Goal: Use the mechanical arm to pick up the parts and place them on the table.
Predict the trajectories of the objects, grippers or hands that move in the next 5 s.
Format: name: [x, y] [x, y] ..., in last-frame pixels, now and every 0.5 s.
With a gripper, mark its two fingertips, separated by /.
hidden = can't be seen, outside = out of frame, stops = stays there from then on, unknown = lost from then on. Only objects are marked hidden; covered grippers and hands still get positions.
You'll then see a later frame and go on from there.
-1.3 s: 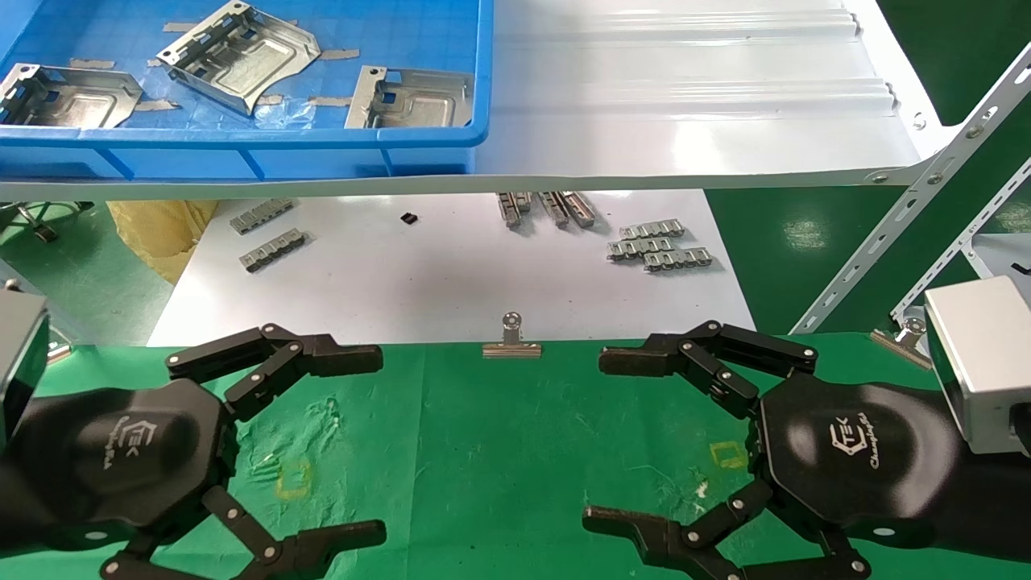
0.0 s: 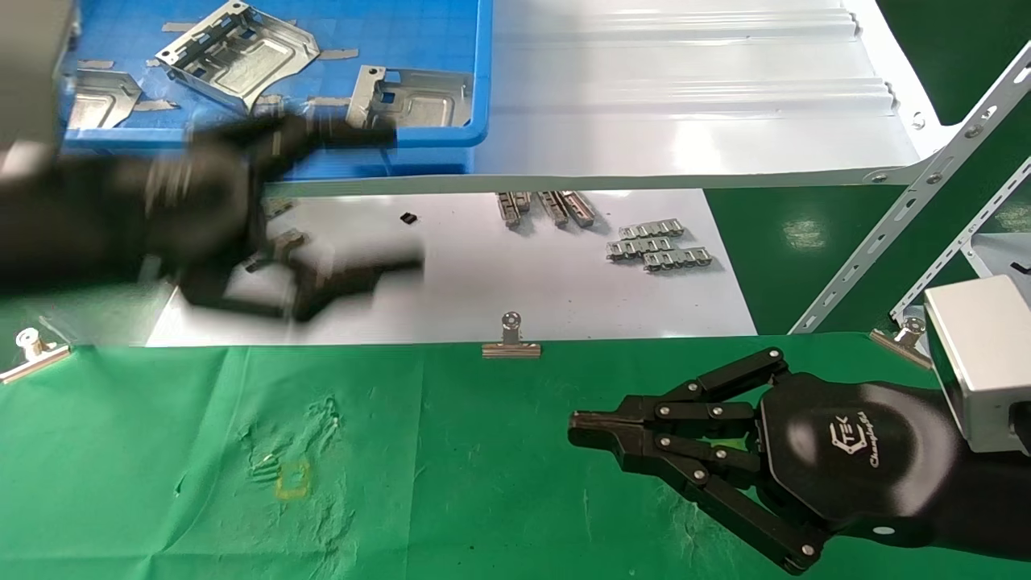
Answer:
silver stamped metal bracket: [240, 56] [241, 56] [242, 56] [243, 57] [245, 40] [319, 78] [336, 275] [297, 438] [286, 487] stops
robot's left gripper: [384, 177]/[350, 88] outside [222, 32]/outside [218, 44]/[176, 21] [214, 22]/[198, 13] [300, 9]/outside [330, 235]/[329, 221] [293, 407]/[294, 395] [288, 440]/[291, 426] [296, 438]/[298, 404] [303, 451]/[306, 386]
robot's right gripper: [570, 442]/[571, 426] [570, 438]/[571, 429] [570, 447]/[572, 421] [575, 482]/[582, 392] [590, 518]/[599, 368] [598, 532]/[606, 360] stops

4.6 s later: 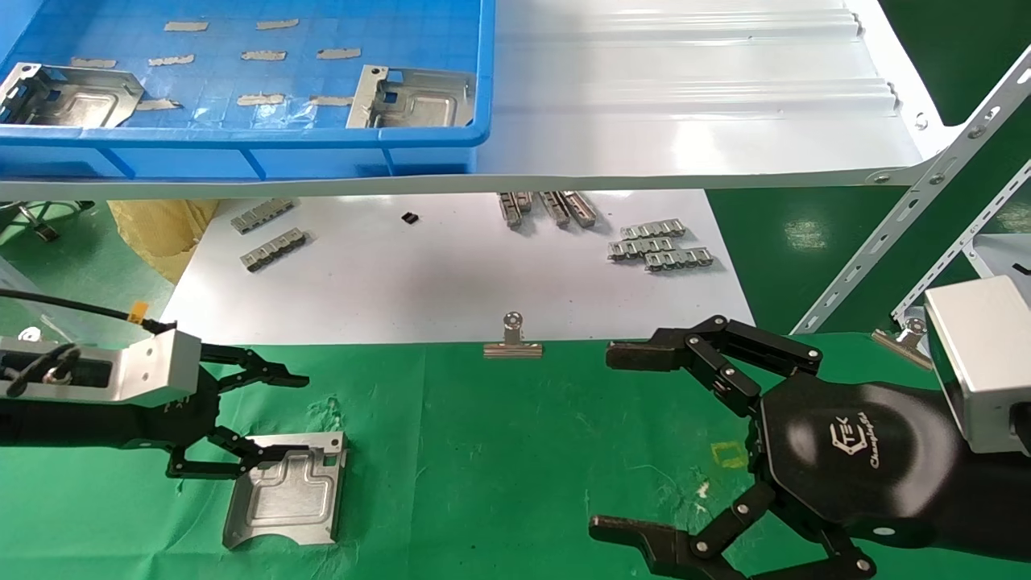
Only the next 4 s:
robot's left gripper: [296, 442]/[298, 401] [310, 451]/[311, 382] [345, 448]/[341, 364] [366, 449]/[358, 355] [370, 478]/[363, 361] [363, 538]/[364, 387] [363, 534]/[363, 385] stops

